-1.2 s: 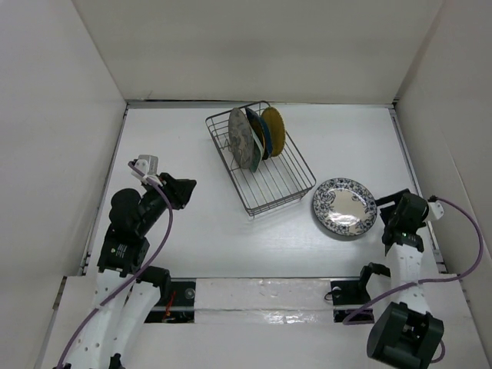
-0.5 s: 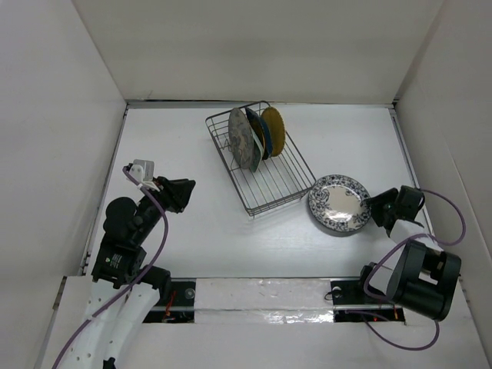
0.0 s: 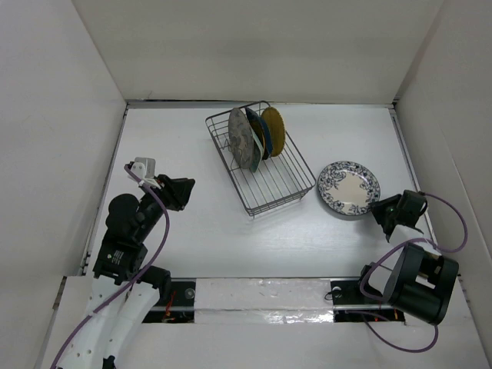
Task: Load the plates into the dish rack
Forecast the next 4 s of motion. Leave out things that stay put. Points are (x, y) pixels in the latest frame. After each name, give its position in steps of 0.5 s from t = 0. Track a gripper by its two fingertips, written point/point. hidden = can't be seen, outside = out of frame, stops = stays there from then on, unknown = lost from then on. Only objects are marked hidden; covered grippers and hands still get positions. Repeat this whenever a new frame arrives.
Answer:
white plate with blue floral rim: (349, 188) (345, 184) (348, 178) (297, 132) (251, 111) hidden hidden hidden (234, 140)
robot's left gripper: (187, 178)/(193, 179) (188, 178)/(194, 178) (188, 177)/(193, 178) (188, 177)/(193, 177) (184, 176)/(190, 176) (183, 176)/(188, 176) (182, 176)/(188, 176) (181, 176)/(189, 177) (174, 176)/(191, 176)
robot's right gripper: (369, 203)/(370, 206) (363, 194)/(365, 200) (363, 198)/(363, 198) (348, 128)/(348, 128) (264, 99)/(264, 99) (250, 109)/(250, 109) (239, 125)/(239, 125) (230, 135)/(243, 132) (239, 135)/(267, 129)

